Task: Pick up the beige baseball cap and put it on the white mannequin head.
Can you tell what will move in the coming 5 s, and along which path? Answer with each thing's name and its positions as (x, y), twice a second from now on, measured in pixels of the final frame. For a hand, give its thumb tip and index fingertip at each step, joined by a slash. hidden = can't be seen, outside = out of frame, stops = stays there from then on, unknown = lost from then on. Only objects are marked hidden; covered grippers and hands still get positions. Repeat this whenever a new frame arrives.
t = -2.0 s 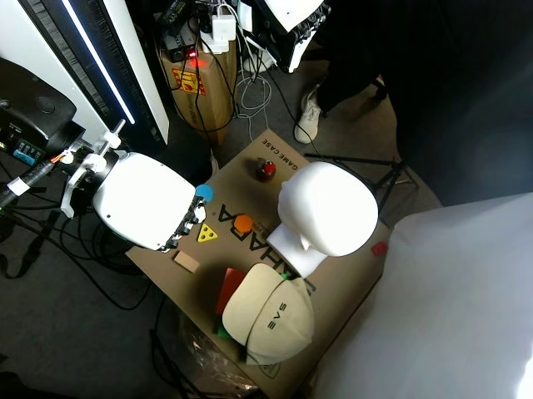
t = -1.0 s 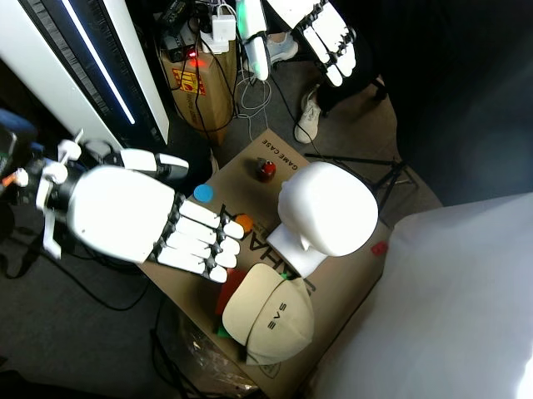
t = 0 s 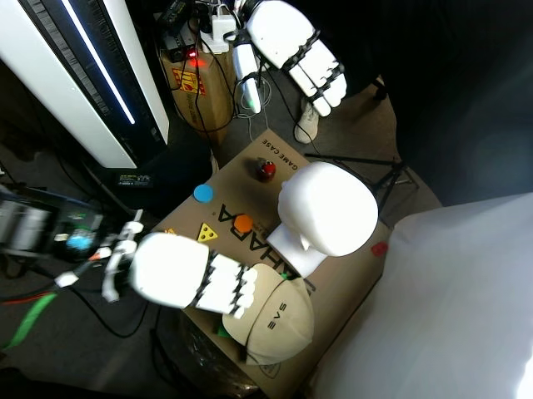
left white robot hand: (202, 259) (225, 281) (232, 283) (242, 283) (245, 281) (246, 287) (247, 292) (250, 293) (252, 295) (255, 296) (264, 298)
right white robot hand: (257, 112)/(326, 115) (258, 120)/(324, 122) (262, 119)/(326, 120) (261, 119)/(325, 121) (264, 120)/(328, 121) (266, 122)/(330, 123) (267, 125)/(331, 126) (270, 130)/(334, 133) (273, 135)/(336, 140) (272, 135)/(334, 139) (272, 132)/(333, 136)

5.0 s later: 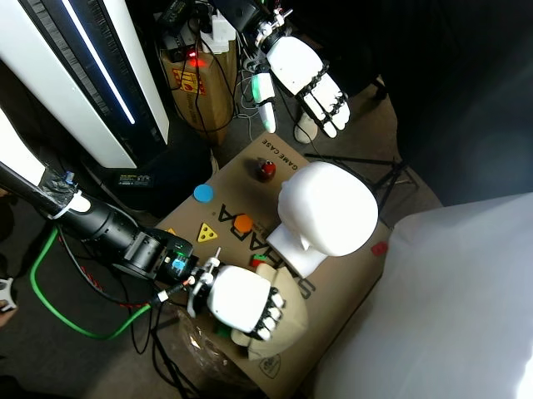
beige baseball cap: (270, 313) (305, 325) (365, 321) (399, 290) (428, 250) (398, 231) (366, 217) (351, 209) (337, 204) (330, 202) (328, 204)
left white robot hand: (264, 298) (311, 313) (369, 293) (403, 236) (444, 183) (406, 174) (354, 161) (327, 157) (307, 153) (297, 154) (291, 162)
right white robot hand: (272, 132)/(333, 136) (272, 130)/(333, 134) (273, 128)/(334, 131) (273, 127)/(333, 130) (273, 125)/(334, 128) stops

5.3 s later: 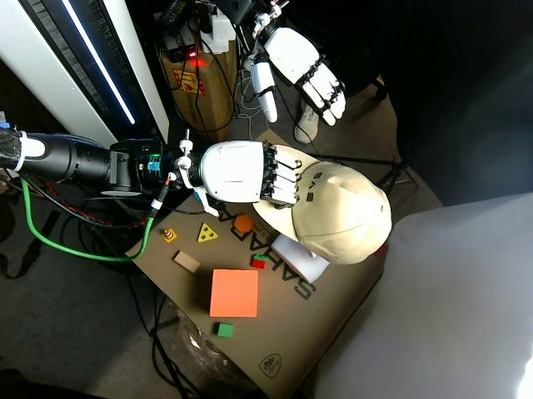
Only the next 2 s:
left white robot hand: (287, 168) (278, 175) (262, 179) (232, 164) (194, 186)
right white robot hand: (273, 121)/(331, 125) (270, 122)/(329, 126) (269, 122)/(327, 125) (270, 120)/(329, 123) (283, 117)/(329, 125)

